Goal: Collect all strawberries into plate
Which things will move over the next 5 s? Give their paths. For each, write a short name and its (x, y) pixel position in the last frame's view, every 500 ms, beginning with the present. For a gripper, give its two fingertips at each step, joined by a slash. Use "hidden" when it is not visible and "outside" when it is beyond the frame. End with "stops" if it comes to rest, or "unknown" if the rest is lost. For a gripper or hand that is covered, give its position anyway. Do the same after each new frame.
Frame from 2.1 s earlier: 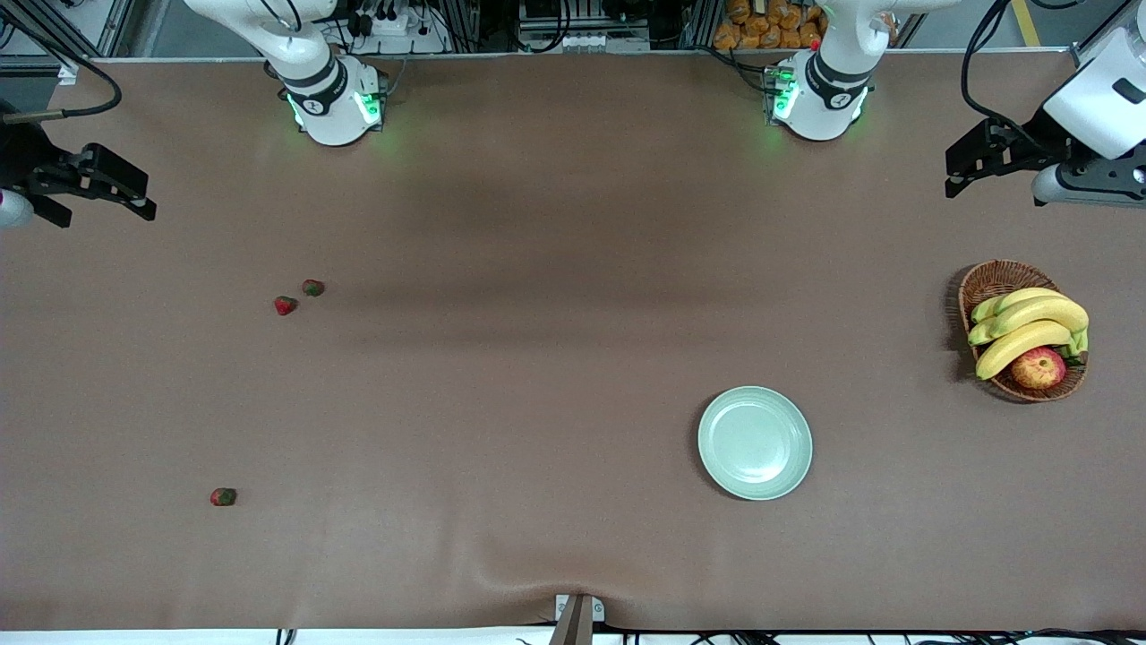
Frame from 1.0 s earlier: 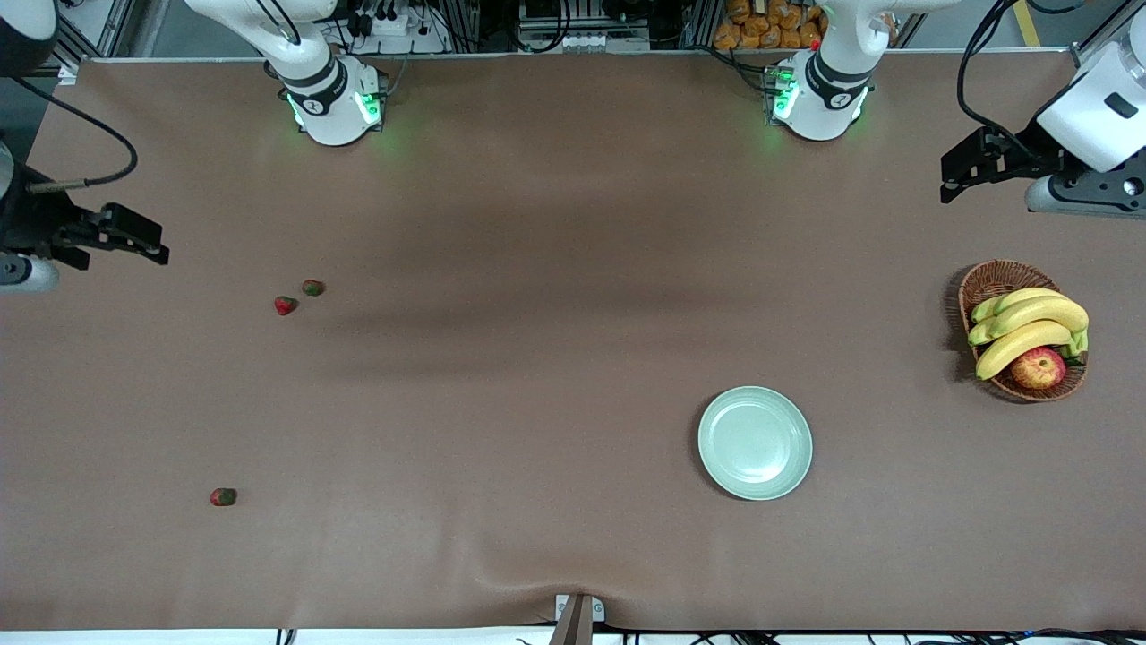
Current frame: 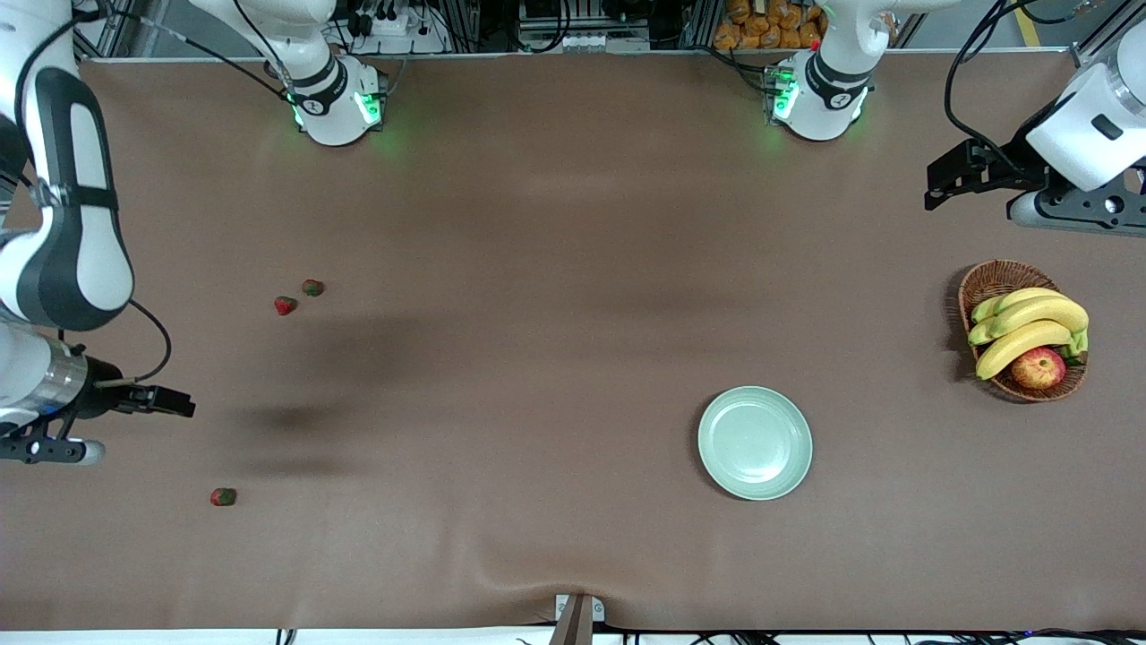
dark red strawberry: (224, 496) (224, 496) (224, 496) (224, 496) (224, 496) (224, 496) (273, 488) (332, 479) (416, 454) (501, 408) hidden
robot's right gripper: (134, 408)/(190, 411) (161, 447)/(212, 452) (177, 472)/(226, 475) (197, 496)/(229, 498) (203, 504)/(228, 506) (207, 506)/(226, 506) (231, 506)/(249, 506) (316, 485)/(331, 491) (419, 452)/(432, 462) (497, 394)/(509, 406) (549, 347)/(560, 359)

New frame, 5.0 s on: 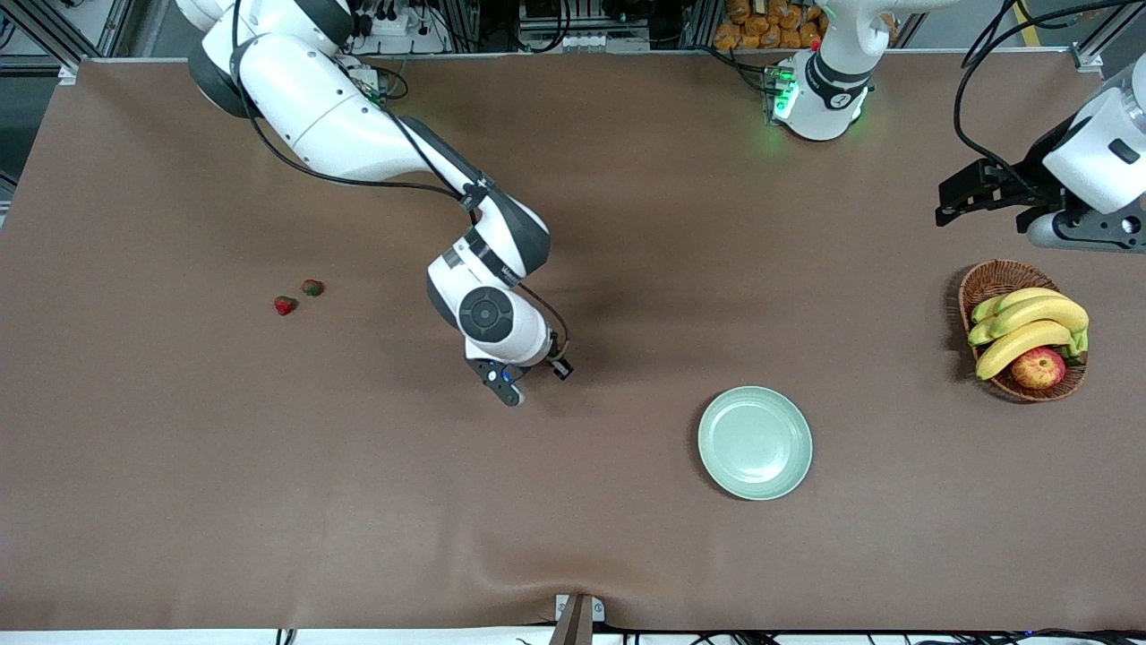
robot's left gripper: (940, 220)/(1015, 225) (937, 216)/(1012, 222) (914, 224)/(988, 232) (899, 225)/(972, 235) (886, 276)/(953, 283) (890, 280)/(957, 287) (741, 299)/(803, 312) (662, 319)/(716, 336) (608, 333)/(658, 348) (547, 313)/(593, 321) (548, 320)/(593, 327)
robot's right gripper: (547, 350)/(559, 362) (567, 320)/(578, 331) (561, 311)/(585, 337) (506, 328)/(538, 363) (411, 378)/(446, 412) (263, 379)/(309, 401) (190, 362)/(237, 382) (218, 326)/(261, 342) (239, 310)/(277, 325) (253, 302)/(284, 314) (264, 298)/(291, 308)

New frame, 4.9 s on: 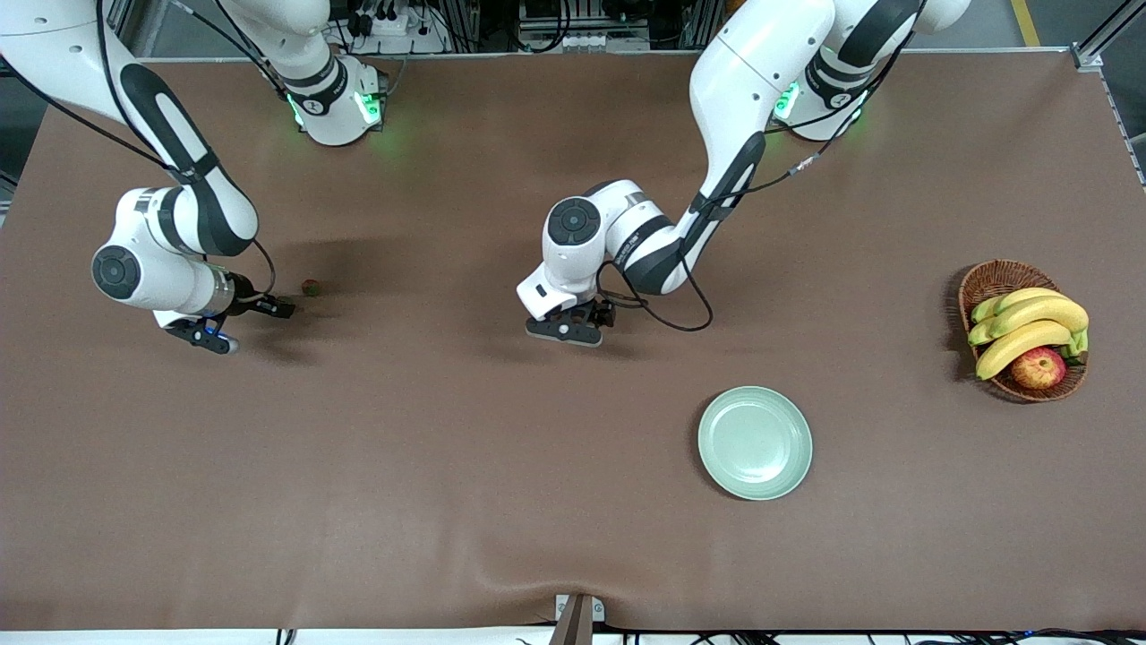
dark red strawberry: hidden hidden hidden hidden hidden (802, 412) hidden hidden hidden hidden (781, 473)
bright red strawberry: (285, 305) (283, 305) (269, 309) (256, 312) (256, 314) (313, 311) (421, 302) (520, 292) (549, 293) (566, 294) (566, 294)
robot's left gripper: (548, 319)/(593, 327) (545, 318)/(589, 325) (551, 320)/(583, 324) (558, 321)/(573, 323) (582, 359)/(599, 359) (737, 410)/(755, 403) (792, 419)/(809, 413) (742, 429)/(758, 426) (733, 437)/(761, 433) (723, 442)/(773, 438) (688, 400)/(740, 398)
robot's right gripper: (261, 298)/(289, 309) (274, 299)/(291, 305) (270, 301)/(283, 307) (247, 304)/(261, 310) (239, 303)/(254, 309) (296, 302)/(310, 311) (409, 291)/(421, 303) (521, 276)/(530, 288) (559, 283)/(568, 295) (560, 280)/(574, 299) (553, 279)/(576, 315)

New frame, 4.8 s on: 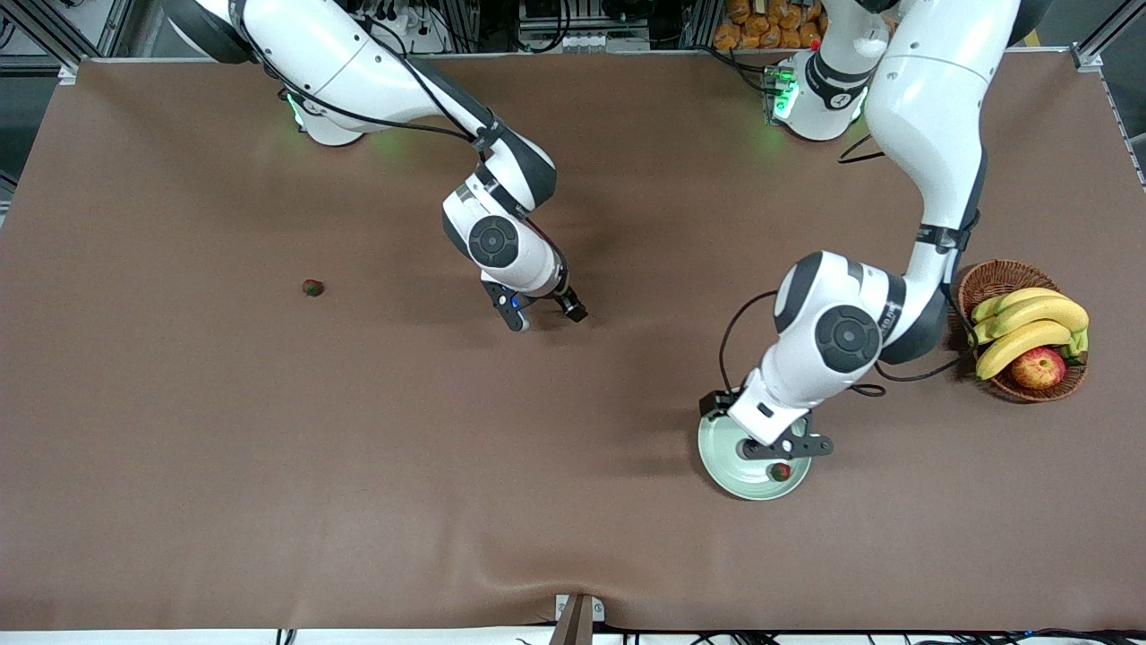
robot's left gripper: (712, 417)/(764, 415) (668, 386)/(719, 385) (608, 348)/(658, 346) (534, 293)/(580, 294) (539, 298)/(584, 301) (540, 298)/(584, 301) (543, 297)/(580, 300) (550, 295)/(574, 297) (553, 295)/(569, 296) (568, 322)/(585, 321) (704, 410)/(721, 402)
robot's right gripper: (556, 273)/(580, 307) (522, 302)/(545, 342) (403, 323)/(436, 361) (287, 331)/(330, 358) (249, 324)/(293, 342) (256, 307)/(298, 322) (287, 286)/(322, 298) (300, 285)/(316, 290) stops

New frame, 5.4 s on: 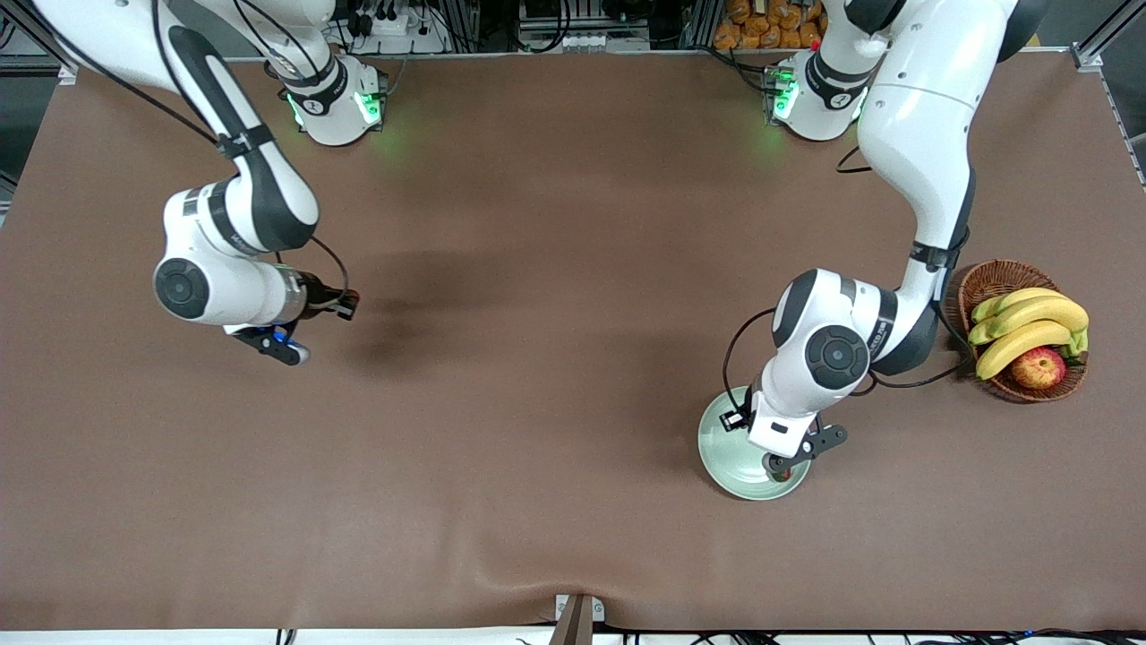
dark red strawberry: (351, 299) (435, 299) (519, 299) (551, 295) (559, 294) (559, 294) (559, 294) (559, 294) hidden hidden hidden
robot's left gripper: (737, 424)/(753, 416) (733, 437)/(759, 428) (729, 439)/(776, 424) (739, 412)/(789, 400) (721, 399)/(771, 389) (691, 396)/(739, 386) (647, 374)/(696, 366) (577, 321)/(624, 316) (542, 294)/(587, 292) (536, 292)/(579, 293) (540, 296)/(569, 296)
robot's right gripper: (340, 295)/(351, 301) (424, 298)/(434, 306) (513, 295)/(522, 303) (551, 284)/(559, 293) (553, 288)/(562, 296) (543, 287)/(568, 316) (494, 316)/(523, 353) (423, 351)/(456, 387) (339, 374)/(376, 406) (241, 380)/(287, 404) (174, 337)/(230, 354)

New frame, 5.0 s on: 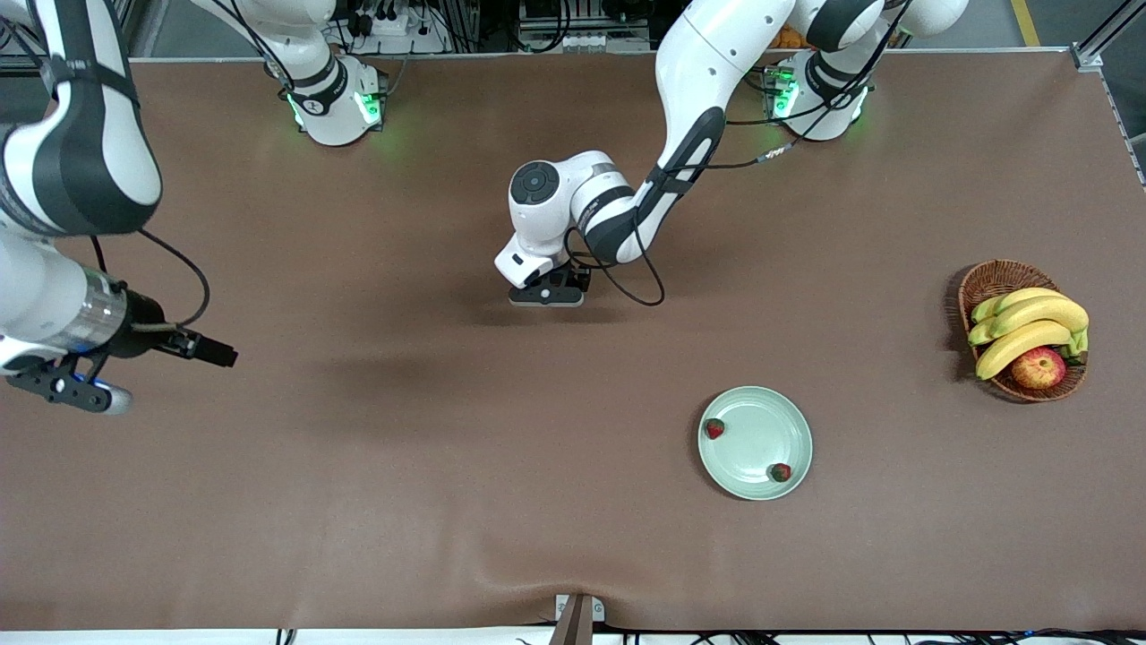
robot's left gripper: (539, 295)/(571, 295) (545, 301)/(561, 301) (660, 402)/(674, 392) (745, 430)/(756, 417) (749, 444)/(758, 431) (744, 460)/(769, 427) (809, 431)/(854, 398) (896, 316)/(962, 299) (917, 224)/(992, 225) (922, 207)/(998, 215) (930, 208)/(1008, 215)
robot's right gripper: (177, 342)/(232, 359) (154, 294)/(215, 310) (117, 282)/(180, 301) (120, 282)/(183, 300) (111, 277)/(174, 297) (89, 280)/(148, 299) (66, 279)/(128, 298) (45, 270)/(111, 283) (57, 261)/(123, 273) (25, 260)/(94, 273) (30, 256)/(99, 269)

